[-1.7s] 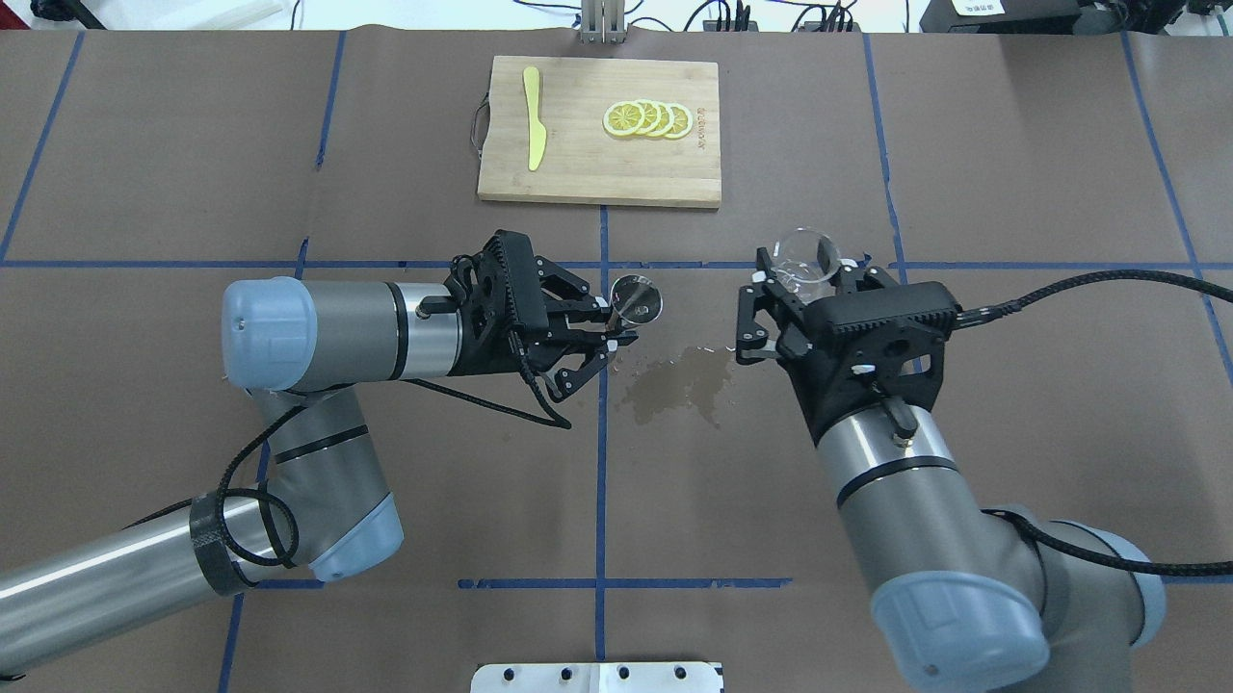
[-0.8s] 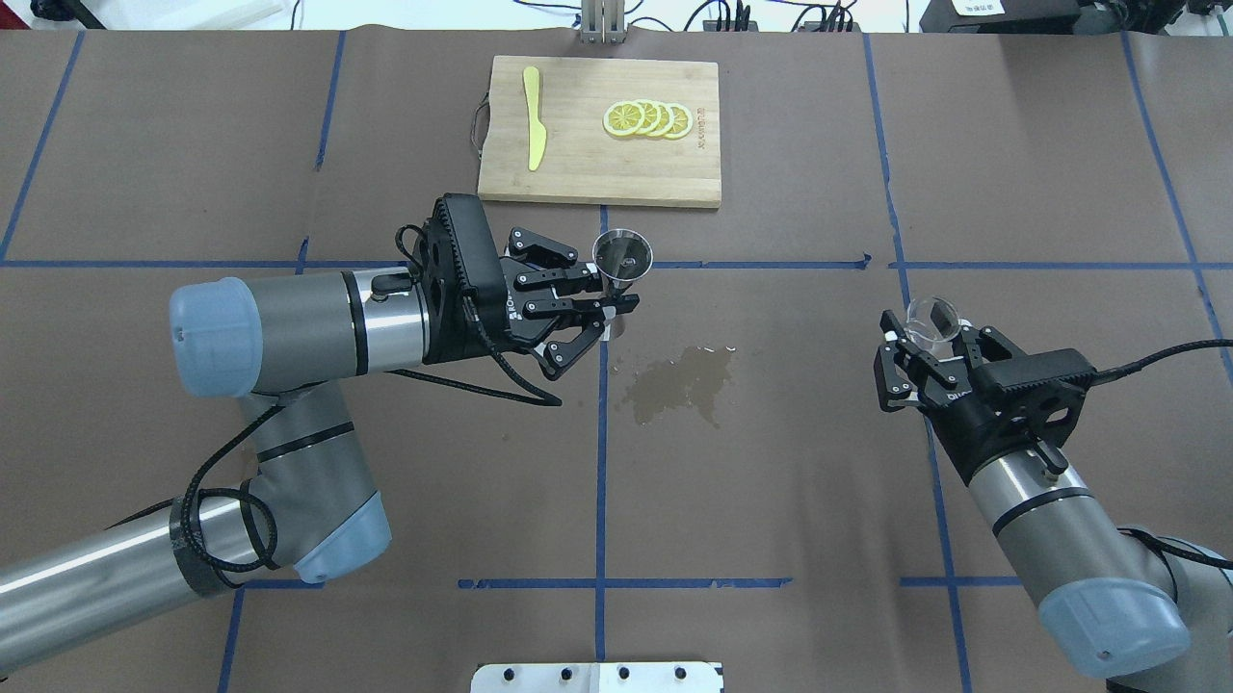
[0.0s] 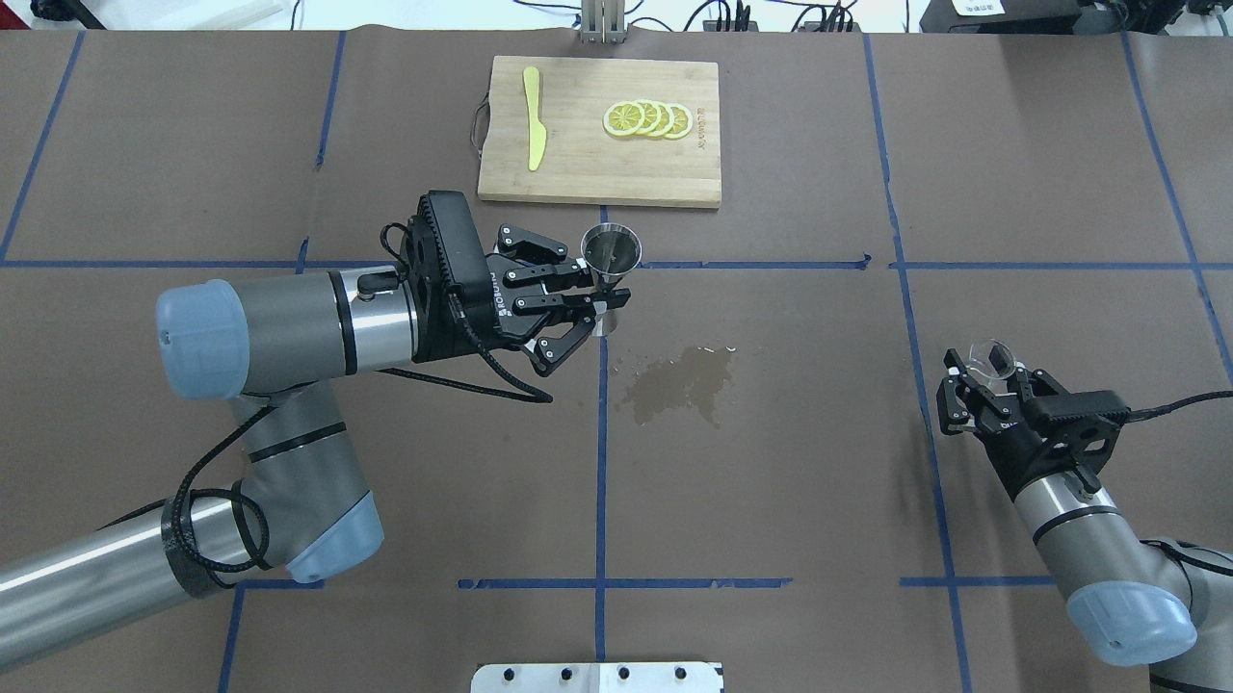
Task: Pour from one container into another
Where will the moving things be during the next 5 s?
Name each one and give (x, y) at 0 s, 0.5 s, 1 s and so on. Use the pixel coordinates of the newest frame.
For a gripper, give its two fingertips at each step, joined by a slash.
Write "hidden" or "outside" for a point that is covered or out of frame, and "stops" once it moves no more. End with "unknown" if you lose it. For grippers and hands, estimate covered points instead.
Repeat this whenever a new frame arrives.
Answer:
small clear glass cup: (983, 368) (967, 370) (952, 372) (950, 377) stops
robot's right gripper: (950, 352)/(990, 348) (929, 354)/(967, 351) (919, 357)/(957, 354) (918, 362)/(956, 359) (921, 364)/(959, 361) (920, 364)/(959, 361) (907, 368)/(979, 362) (901, 346)/(977, 340) (901, 307)/(984, 295) (964, 238)/(1045, 219) (1119, 215)/(1202, 184)

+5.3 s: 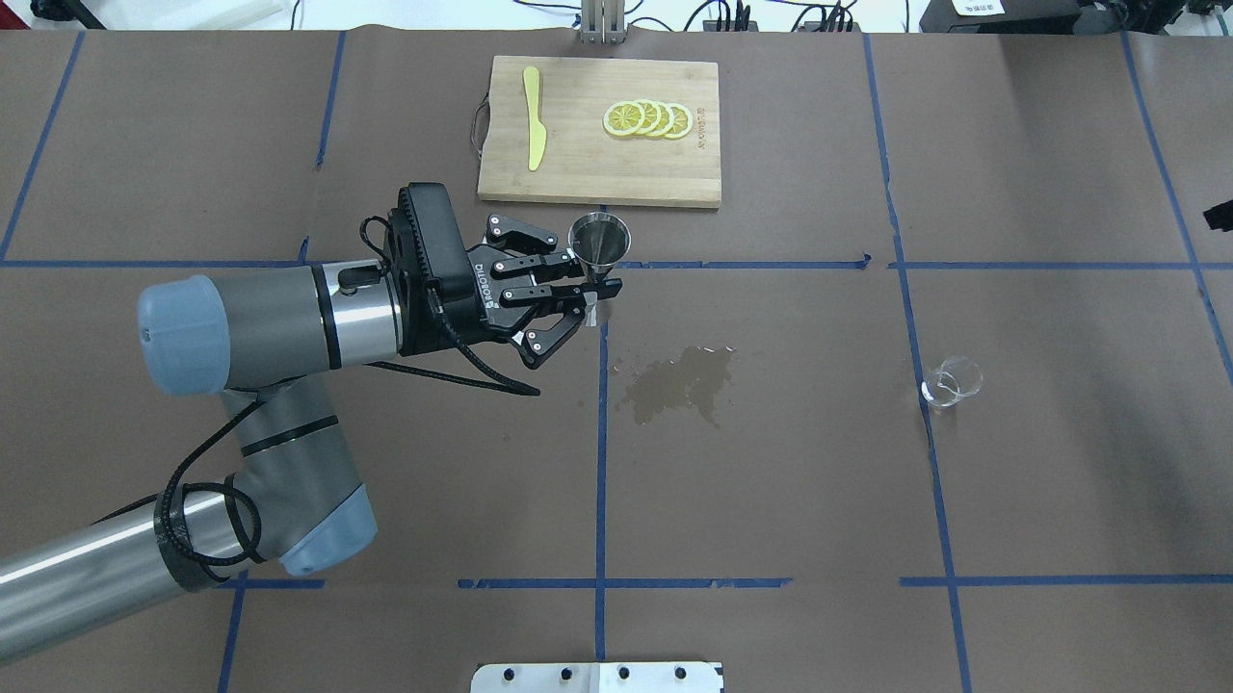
steel jigger: (597, 258) (575, 239) (524, 208) (439, 178) (295, 138) (189, 133) (84, 129) (59, 146) (78, 175) (98, 204) (120, 242)
robot's left gripper: (615, 266)/(622, 285) (600, 245)/(608, 264) (544, 213)/(552, 232) (420, 165)/(430, 182) (296, 117)/(309, 130) (150, 73)/(168, 80) (65, 111)/(85, 117) (62, 116)/(79, 119) (77, 144)/(94, 144) (104, 191)/(125, 193) (146, 242)/(165, 245)
robot's right gripper: (1212, 221)/outside outside outside outside stops

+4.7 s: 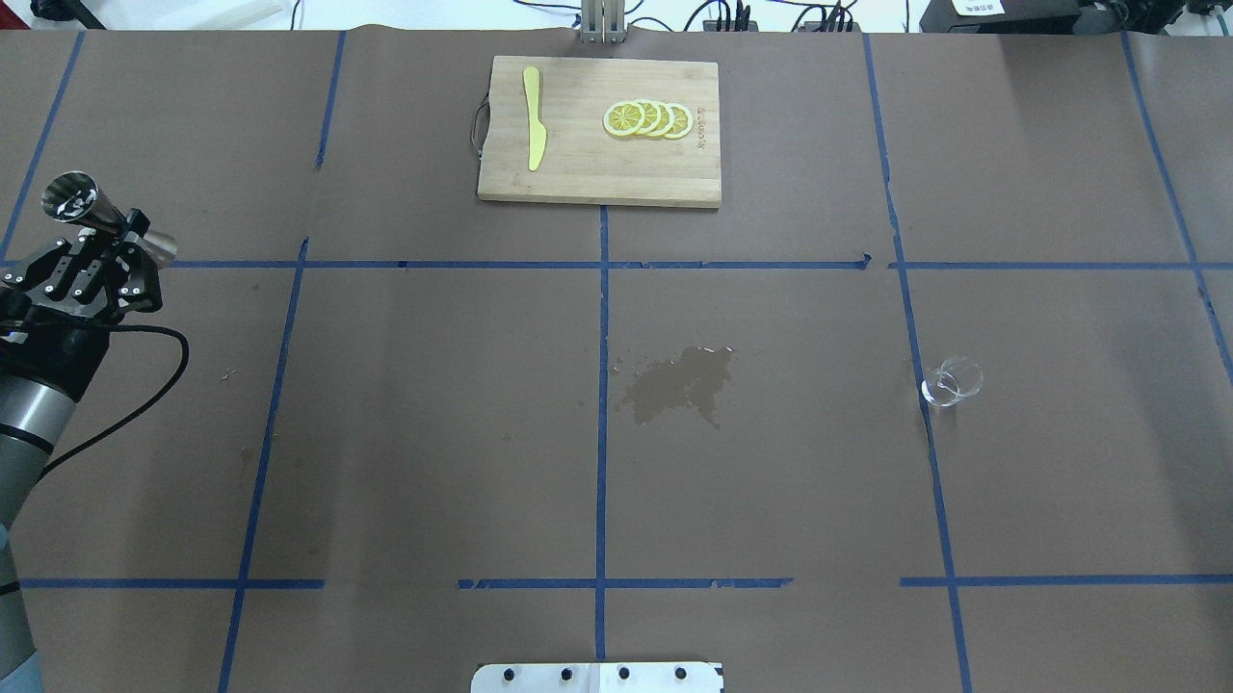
steel jigger: (106, 216) (129, 259) (152, 302) (173, 330) (183, 345) (192, 356) (203, 368) (214, 381) (217, 388) stops
robot's left gripper: (121, 211)/(141, 214) (156, 260)/(174, 263) (165, 294)/(183, 295) (186, 325)/(204, 327) (196, 343)/(213, 346) (216, 363)/(233, 367) (231, 374)/(248, 377) (234, 380)/(251, 384) stops

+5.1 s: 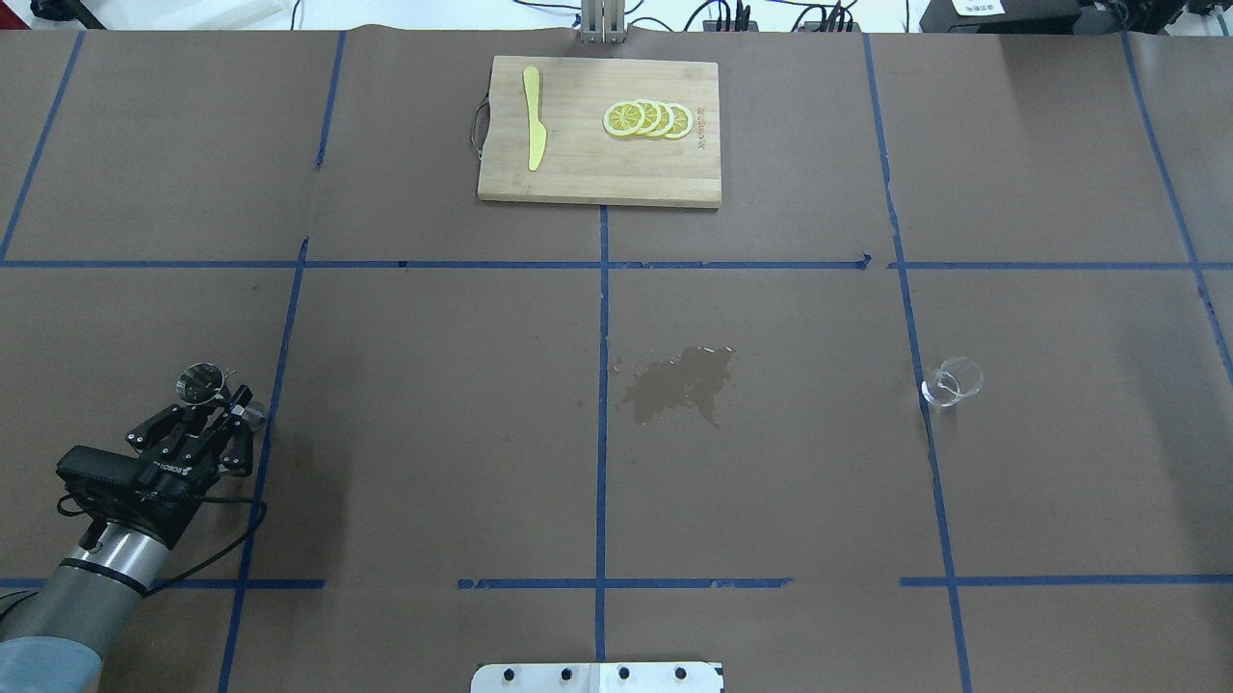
robot's left gripper: (227, 386)/(248, 391) (227, 386)/(250, 392) (215, 385)/(257, 395) (190, 383)/(261, 397) (178, 368)/(251, 381) (144, 347)/(220, 363) (147, 338)/(222, 366) (122, 278)/(190, 322) (75, 231)/(136, 284) outside/(51, 264) outside

